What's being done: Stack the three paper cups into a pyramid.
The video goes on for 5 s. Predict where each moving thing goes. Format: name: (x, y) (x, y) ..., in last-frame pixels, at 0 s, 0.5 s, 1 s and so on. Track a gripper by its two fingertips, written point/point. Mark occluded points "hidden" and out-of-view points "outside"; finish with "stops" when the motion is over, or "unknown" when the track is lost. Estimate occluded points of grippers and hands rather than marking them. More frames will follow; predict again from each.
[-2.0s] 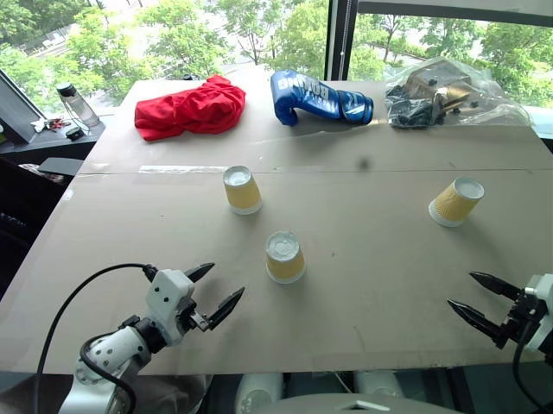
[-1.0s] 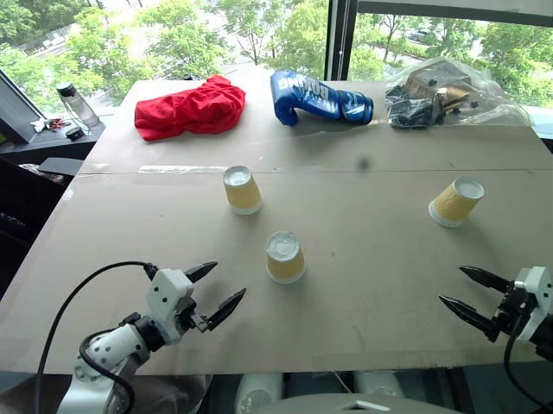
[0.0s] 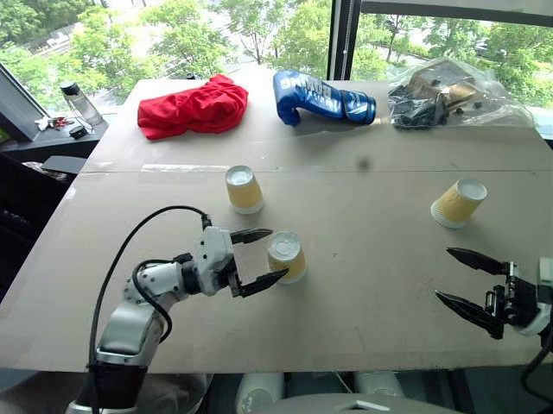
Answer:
yellow paper cup: (285, 257) (285, 257) (287, 254) (313, 212) (342, 195) (342, 190) (340, 189) (338, 189) (337, 189) (337, 189) (332, 189)
yellow paper cup: (456, 203) (456, 203) (456, 203) (456, 203) (456, 203) (456, 203) (456, 203) (456, 203) (442, 200) (406, 194) (376, 188)
left gripper: (273, 231)/(289, 270) (288, 230)/(303, 269) (289, 235)/(302, 261) (316, 198)/(329, 216) (344, 177)/(358, 196) (340, 173)/(359, 200) (340, 173)/(357, 206) (340, 173)/(356, 212) (324, 177)/(341, 217) (289, 189)/(310, 224) (274, 189)/(297, 222)
right gripper: (446, 249)/(434, 291) (444, 251)/(439, 306) (437, 257)/(439, 319) (442, 241)/(437, 298) (447, 210)/(420, 238) (450, 209)/(421, 236) (465, 200)/(433, 217) (481, 190)/(444, 199) (466, 182)/(431, 190) (422, 174)/(395, 185) (390, 168)/(365, 182)

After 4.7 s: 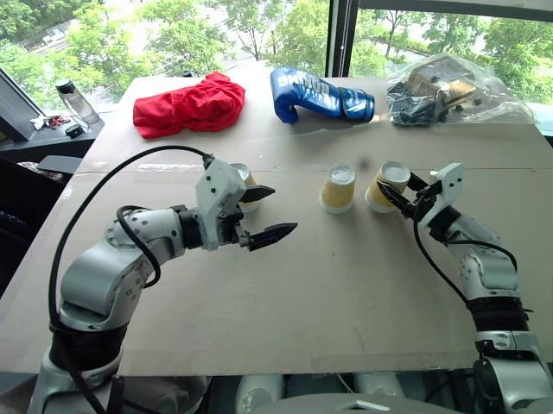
yellow paper cup: (387, 187) (369, 189) stops
yellow paper cup: (243, 191) (243, 191) (243, 191) (243, 190) (243, 188) (244, 185) (272, 160) (304, 129) (337, 136) (352, 149) (359, 156)
left gripper: (276, 191)/(298, 223) (273, 188)/(296, 220) (258, 168)/(286, 197) (209, 141)/(250, 155) (218, 156)/(255, 165) (226, 171)/(260, 175) (259, 140)/(286, 149) (298, 105)/(321, 120) (339, 114)/(357, 132) (357, 126)/(373, 147) (365, 121)/(384, 147)
right gripper: (402, 168)/(377, 180) (381, 168)/(358, 183) (387, 169)/(364, 188) (409, 182)/(393, 214) (413, 192)/(399, 226) (418, 201)/(404, 239) (424, 193)/(406, 230) (432, 185)/(409, 219) (444, 187)/(416, 216) (449, 191)/(418, 219) (451, 195)/(420, 222)

